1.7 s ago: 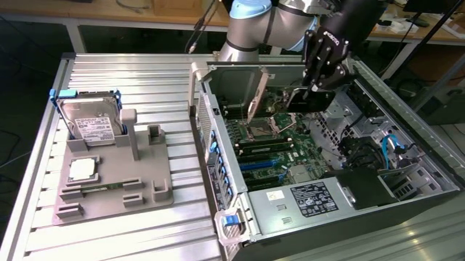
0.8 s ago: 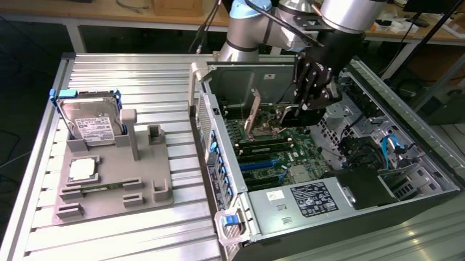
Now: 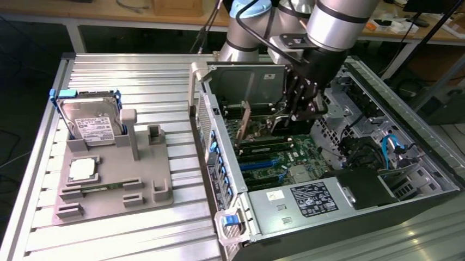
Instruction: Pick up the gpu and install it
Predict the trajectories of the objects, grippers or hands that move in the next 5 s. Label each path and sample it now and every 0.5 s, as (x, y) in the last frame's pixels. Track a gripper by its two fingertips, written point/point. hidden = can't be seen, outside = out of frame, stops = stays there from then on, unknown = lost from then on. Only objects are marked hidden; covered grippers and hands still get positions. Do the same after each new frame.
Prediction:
graphics card with metal bracket: (279, 125) (278, 128) (278, 130) (277, 132) (277, 134) (275, 135) (274, 137) (273, 141) (271, 144) (270, 146) (269, 148)
gripper: (287, 118)/(290, 124) (285, 120)/(288, 126) (285, 122)/(288, 128) (286, 125)/(289, 132) (285, 128)/(288, 134) (282, 129)/(285, 136) (282, 132)/(285, 138) (281, 135)/(285, 141) (278, 137)/(281, 143) (276, 140)/(279, 147) (274, 143)/(277, 149)

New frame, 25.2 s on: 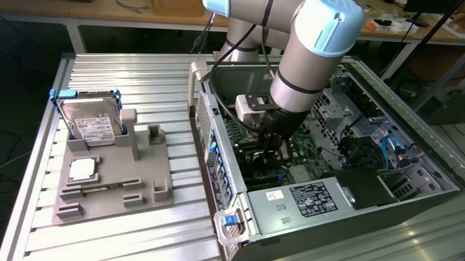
gripper: (259, 152)/(263, 164) (261, 148)/(266, 160) (262, 146)/(267, 158) (263, 144)/(268, 156) (264, 145)/(268, 154) (266, 149)/(266, 150) (266, 149)/(266, 149) (266, 149)/(266, 149) (266, 149)/(266, 149) (264, 149)/(264, 150) (257, 150)/(257, 151)

